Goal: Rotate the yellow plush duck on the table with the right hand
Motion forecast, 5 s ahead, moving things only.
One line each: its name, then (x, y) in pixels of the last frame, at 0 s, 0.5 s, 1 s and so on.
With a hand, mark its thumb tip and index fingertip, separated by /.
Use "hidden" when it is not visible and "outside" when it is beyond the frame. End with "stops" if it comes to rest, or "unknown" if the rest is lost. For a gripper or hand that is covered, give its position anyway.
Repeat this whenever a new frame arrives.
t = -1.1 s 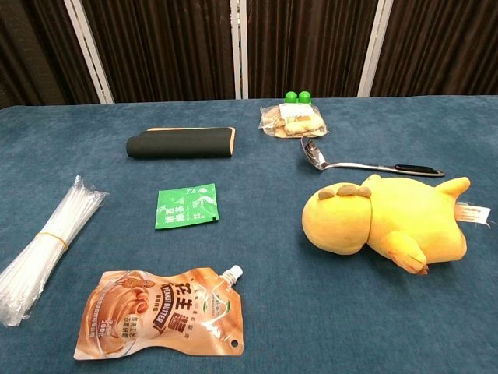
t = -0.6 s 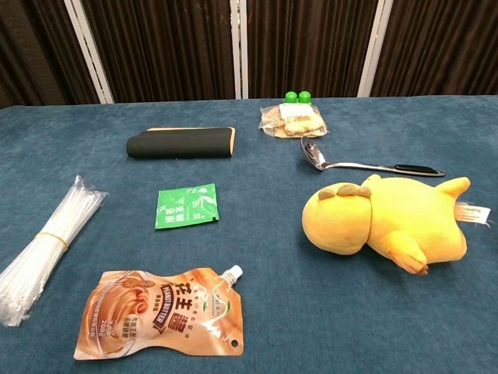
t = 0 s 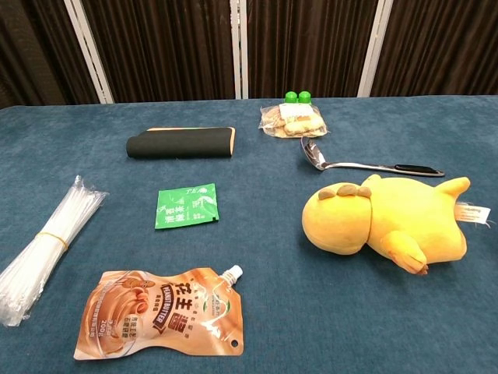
yellow plush duck: (388, 221) (388, 221) (388, 221) (388, 221) (391, 220) (395, 218) (397, 216) (384, 226) (390, 224) (399, 219) (396, 221)
white and black robot hand: outside (489, 157)/(463, 104) (445, 182)/(399, 133) (418, 205)/(380, 156) (405, 219)/(373, 170) (405, 225)/(376, 176) (418, 215)/(386, 169) (387, 244)/(351, 196) (376, 250)/(335, 201) (397, 234)/(360, 183) (430, 203)/(392, 155)

